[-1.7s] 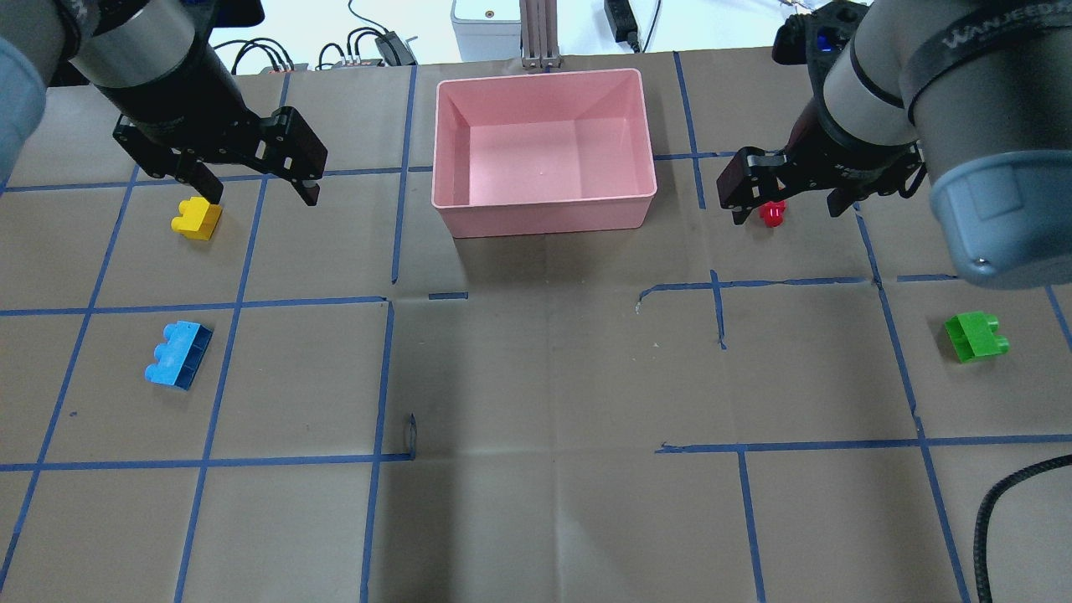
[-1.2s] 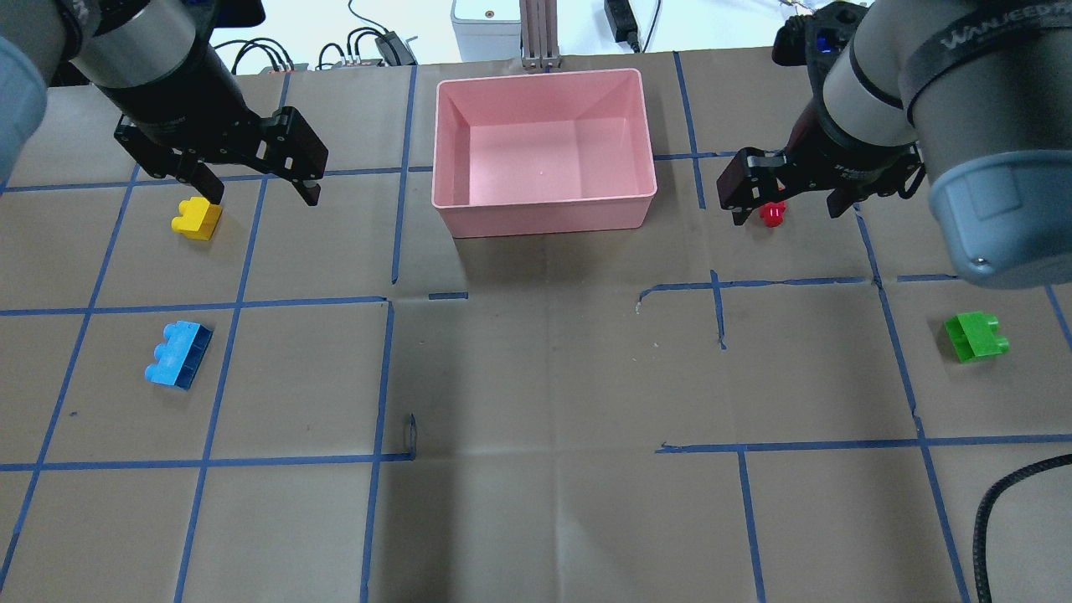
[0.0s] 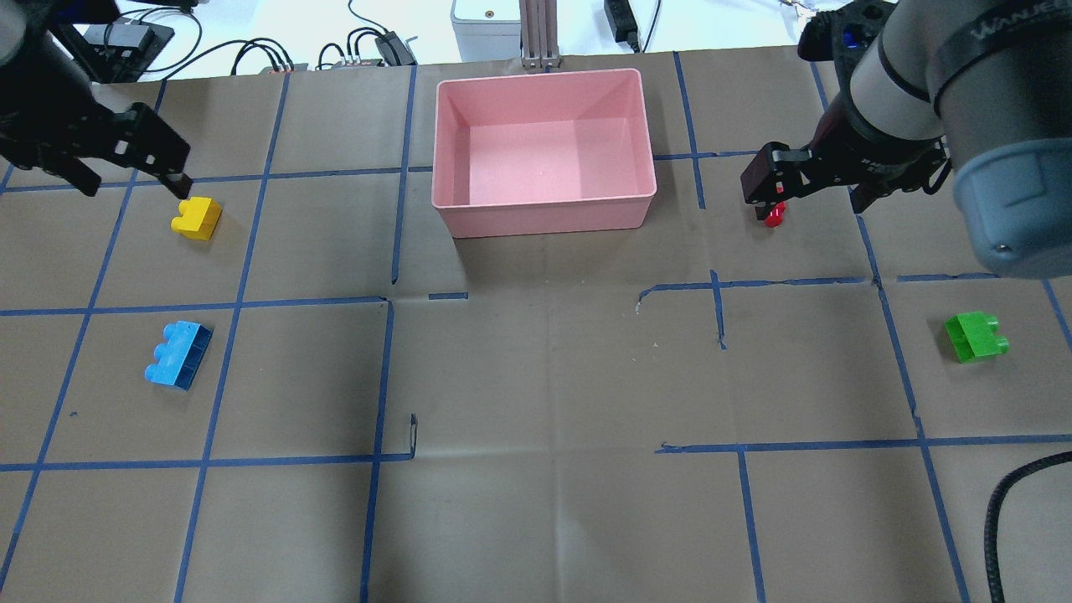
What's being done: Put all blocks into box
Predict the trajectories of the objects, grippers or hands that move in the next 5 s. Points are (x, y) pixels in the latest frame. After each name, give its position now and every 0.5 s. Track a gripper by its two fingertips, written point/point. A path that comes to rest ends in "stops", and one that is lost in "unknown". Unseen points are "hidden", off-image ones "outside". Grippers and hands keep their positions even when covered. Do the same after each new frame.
blue block: (178, 355) (178, 355) (178, 355) (178, 355) (178, 355) (178, 355) (178, 355) (180, 356) (174, 351) (136, 311) (94, 185)
green block: (975, 337) (975, 337) (975, 337) (975, 337) (975, 337) (975, 337) (975, 337) (975, 337) (975, 337) (975, 337) (1007, 321)
robot's left gripper: (99, 192)/(183, 194) outside/(37, 246) (7, 272)/(68, 279) (70, 275)/(124, 282) (123, 305)/(174, 313) (154, 334)/(203, 343) (166, 342)/(213, 353) (170, 346)/(211, 356) (166, 347)/(198, 355) (126, 301)/(160, 310) (75, 179)/(114, 186)
robot's right gripper: (767, 210)/(855, 205) (885, 192)/(975, 186) (925, 201)/(1013, 193) (969, 210)/(1049, 202) (977, 232)/(1047, 227) (965, 281)/(1033, 276) (960, 308)/(1026, 304) (948, 325)/(1011, 320) (948, 332)/(1010, 327) (955, 344)/(1012, 340) (988, 337)/(1030, 334)

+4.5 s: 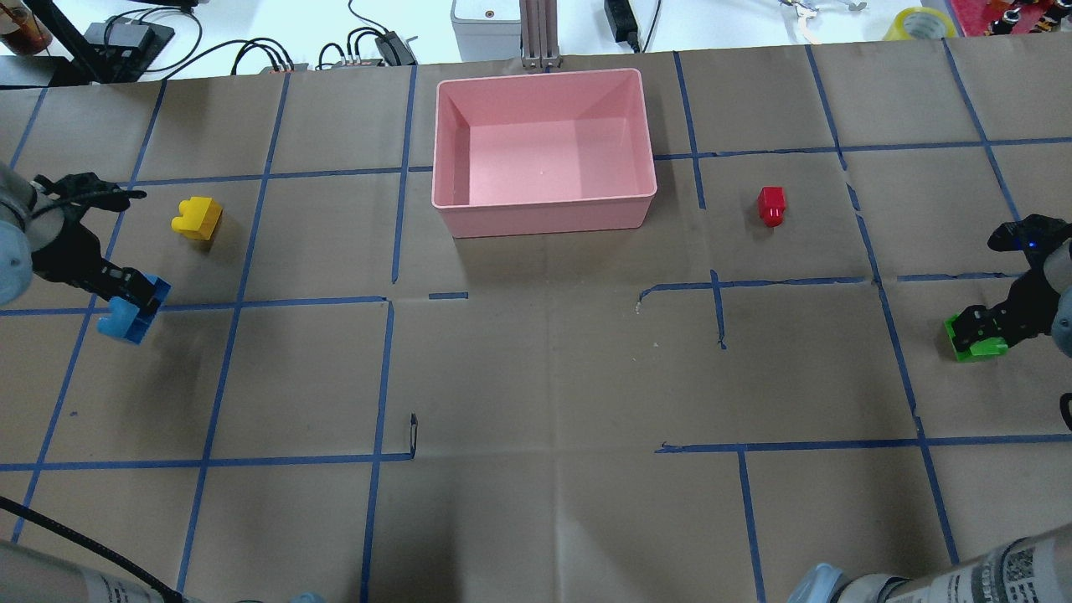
blue block: (134, 308) (92, 180) (235, 93) (371, 102) (483, 123) (487, 152) stops
green block: (975, 337) (1009, 321) (1036, 217) (909, 150) (779, 97) (702, 90) (615, 66) (537, 90) (529, 135) stops
robot's left gripper: (122, 297)/(156, 305) (78, 175)/(117, 181) (210, 88)/(251, 86) (391, 73)/(432, 67) (468, 118)/(504, 112) (461, 115)/(516, 106) (364, 73)/(428, 63) (242, 93)/(310, 91) (127, 140)/(186, 143) (94, 170)/(146, 175) (130, 185)/(177, 190)
robot's right gripper: (956, 345)/(1010, 342) (991, 334)/(1034, 331) (1027, 236)/outside (888, 120)/(930, 104) (761, 117)/(797, 105) (689, 107)/(725, 102) (594, 74)/(633, 73) (508, 71)/(552, 69) (545, 76)/(602, 75) (735, 93)/(801, 82) (767, 167)/(828, 158)

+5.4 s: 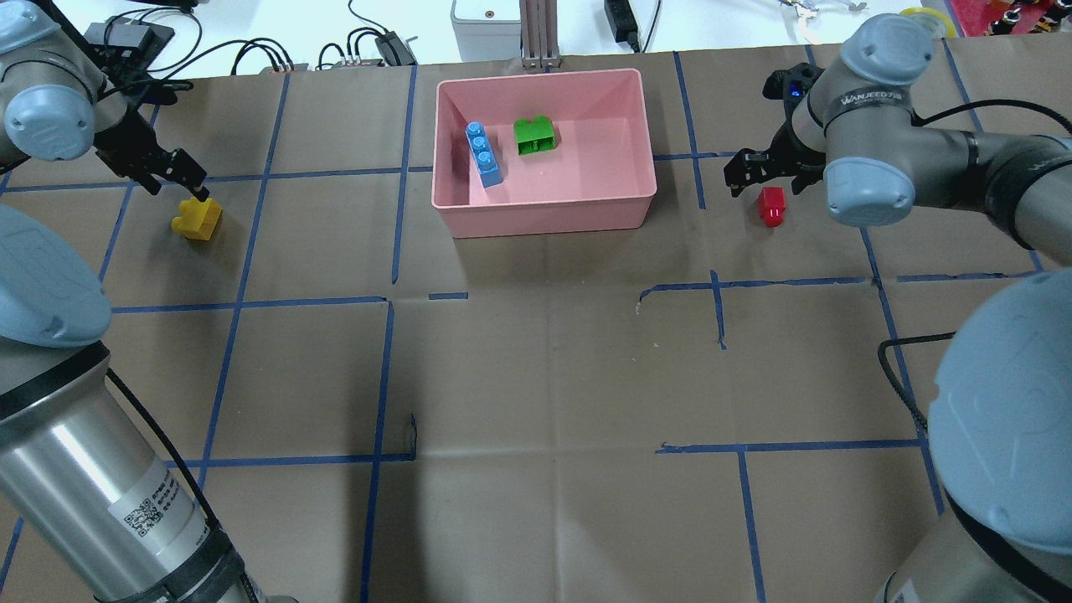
yellow block: (196, 218) (196, 218) (198, 219) (195, 214) (157, 153) (205, 97) (351, 82) (452, 103) (497, 139) (507, 152) (507, 152)
red block: (771, 206) (771, 206) (771, 206) (772, 217) (803, 198) (820, 152) (699, 80) (599, 80) (577, 120) (564, 168) (556, 188)
robot's left gripper: (160, 192)/(204, 198) (178, 208)/(221, 214) (183, 218)/(221, 223) (184, 216)/(212, 220) (145, 158)/(176, 164) (176, 92)/(213, 98) (340, 84)/(380, 77) (448, 114)/(484, 101) (451, 120)/(500, 100) (378, 97)/(436, 76) (263, 116)/(332, 104)
robot's right gripper: (737, 190)/(794, 188) (741, 201)/(796, 201) (740, 201)/(791, 201) (757, 216)/(777, 216) (782, 204)/(804, 202) (811, 164)/(836, 162) (680, 60)/(702, 59) (572, 76)/(592, 78) (557, 95)/(602, 107) (584, 99)/(636, 114) (676, 96)/(735, 97)

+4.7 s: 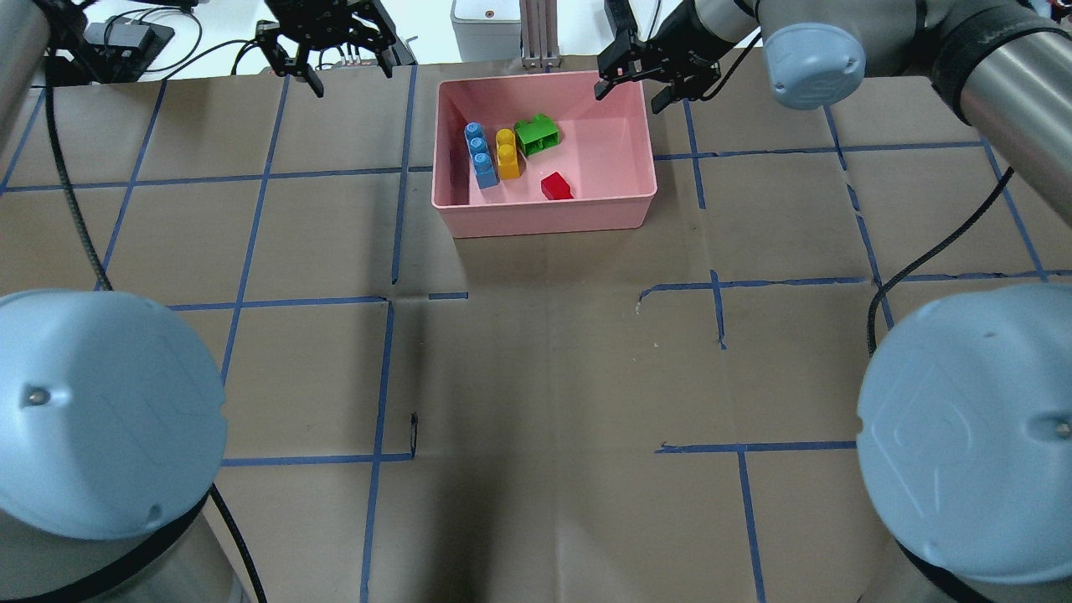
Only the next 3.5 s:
robot's left gripper: (328, 95)/(390, 77) (243, 135)/(316, 126) (214, 149)/(297, 138) (232, 157)/(316, 149) (243, 182)/(326, 175) (230, 179)/(314, 175) stops
robot's right gripper: (601, 96)/(653, 109) (744, 110)/(810, 101) (789, 160)/(876, 143) (729, 244)/(817, 228) (723, 245)/(810, 230) (708, 246)/(794, 234) stops

